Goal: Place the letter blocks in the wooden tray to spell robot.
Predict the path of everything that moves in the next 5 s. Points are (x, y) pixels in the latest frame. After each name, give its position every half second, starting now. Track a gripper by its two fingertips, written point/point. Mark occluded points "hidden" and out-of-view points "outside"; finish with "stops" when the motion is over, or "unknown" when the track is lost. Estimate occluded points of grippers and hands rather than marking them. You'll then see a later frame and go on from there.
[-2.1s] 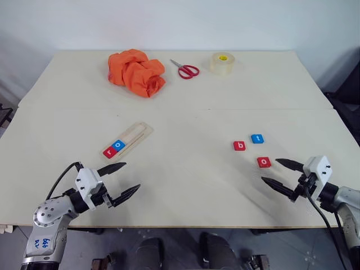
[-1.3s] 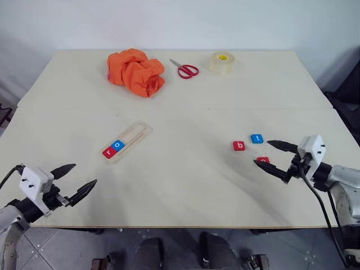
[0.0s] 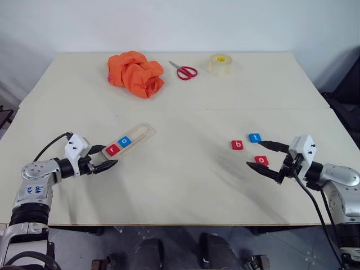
wooden tray: (129, 142) (161, 160) (192, 174) (193, 177) stops
red letter r block: (112, 150) (141, 163) (171, 173) (172, 175) stops
blue letter o block: (124, 142) (156, 159) (187, 172) (188, 175) stops
red letter b block: (238, 145) (238, 145) (238, 145) (238, 145) (238, 145) (238, 145) (238, 145) (237, 145) (238, 147) (244, 158) (249, 169)
left gripper: (106, 146)/(118, 160) (137, 156)/(142, 177) (168, 164)/(168, 187) (162, 164)/(160, 189) (152, 162)/(151, 189) (151, 160)/(149, 187) (153, 163)/(151, 191) (155, 166)/(153, 194) stops
right gripper: (258, 143)/(246, 163) (257, 143)/(246, 164) (263, 150)/(251, 172) (268, 153)/(253, 170) (273, 156)/(253, 169) (273, 160)/(251, 170) (262, 153)/(242, 160) (252, 147)/(233, 151) (246, 145)/(228, 147) (252, 157)/(234, 158) (257, 168)/(241, 169)

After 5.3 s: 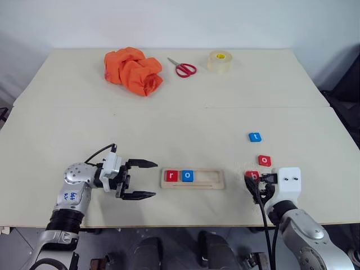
red letter b block: (253, 176) (254, 177) (252, 177) (244, 175) (219, 173) (201, 173) (200, 175) (202, 175) (201, 175) (197, 175) (193, 175)
left gripper: (158, 165)/(156, 194) (158, 172)/(156, 201) (156, 175)/(154, 206) (153, 176)/(152, 207) (148, 170)/(147, 200) (143, 168)/(144, 197) (143, 167)/(144, 197) (145, 165)/(146, 195) stops
right gripper: (260, 175)/(245, 175) (259, 164)/(245, 179) (253, 165)/(247, 182) (243, 169)/(242, 181) (218, 167)/(217, 179) (201, 166)/(200, 179) (200, 167)/(199, 181) (203, 164)/(202, 187) (210, 170)/(209, 176) (205, 171)/(205, 174) (200, 171)/(199, 174)

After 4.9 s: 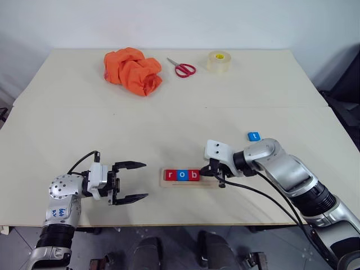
left gripper: (146, 165)/(148, 194) (148, 162)/(151, 190) (151, 158)/(153, 186) (153, 156)/(155, 184) (154, 156)/(156, 183) (156, 155)/(158, 183) (157, 157)/(159, 185) (157, 159)/(159, 186) (156, 160)/(159, 188) stops
right gripper: (200, 171)/(199, 174) (214, 164)/(211, 170) (232, 154)/(226, 165) (254, 152)/(242, 163) (265, 154)/(249, 161) (276, 155)/(255, 160) (271, 155)/(249, 158) (265, 153)/(243, 157) (265, 151)/(242, 154) (270, 154)/(248, 156) (269, 156)/(252, 158)

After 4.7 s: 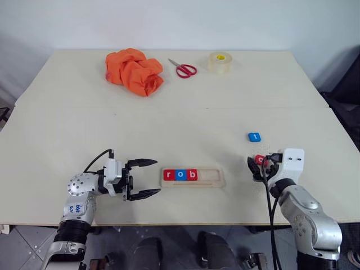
red letter o block: (261, 160) (262, 160) (256, 174) (246, 175) (246, 175) (247, 175) (238, 169) (207, 171) (205, 173) stops
left gripper: (157, 162)/(161, 190) (158, 161)/(161, 188) (156, 163)/(157, 191) (156, 161)/(157, 188) (151, 167)/(151, 195) (145, 173)/(147, 202) (143, 166)/(145, 195) (146, 162)/(147, 190) stops
right gripper: (269, 156)/(248, 157) (268, 157)/(254, 158) (264, 172)/(250, 173) (260, 169)/(237, 172) (256, 157)/(245, 178) (244, 167)/(241, 182) (236, 163)/(233, 174) (205, 164)/(203, 177) (202, 165)/(201, 178) (216, 158)/(210, 173) (233, 148)/(222, 166)

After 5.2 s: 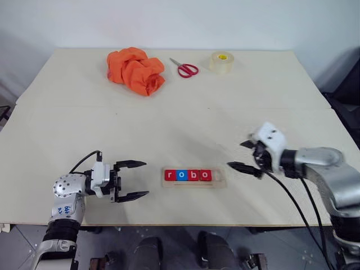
blue letter t block: hidden (255, 138) (255, 138) (255, 138) (254, 147) (251, 166) (248, 173) (249, 174) (245, 171) (227, 171) (215, 175)
left gripper: (147, 164)/(149, 192) (149, 159)/(151, 186) (150, 157)/(151, 184) (149, 158)/(151, 185) (149, 159)/(151, 186) (150, 160)/(151, 187) (152, 160)/(153, 188) (152, 163)/(153, 191) (150, 166)/(152, 195) (151, 163)/(153, 191) (150, 164)/(153, 192)
right gripper: (240, 144)/(227, 163) (279, 152)/(259, 165) (271, 134)/(251, 143) (264, 132)/(247, 137) (260, 143)/(246, 145) (258, 161)/(241, 162) (255, 163)/(237, 172) (251, 162)/(242, 179) (244, 164)/(242, 177) (227, 165)/(225, 178) (215, 168)/(213, 181)

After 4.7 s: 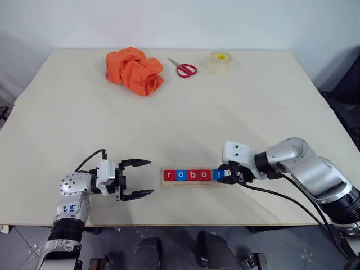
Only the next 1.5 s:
left gripper: (151, 162)/(154, 190) (150, 165)/(153, 193) (150, 162)/(154, 190) (138, 146)/(148, 172)
right gripper: (218, 168)/(217, 181) (213, 168)/(211, 181) (211, 161)/(210, 186) (236, 152)/(235, 179)

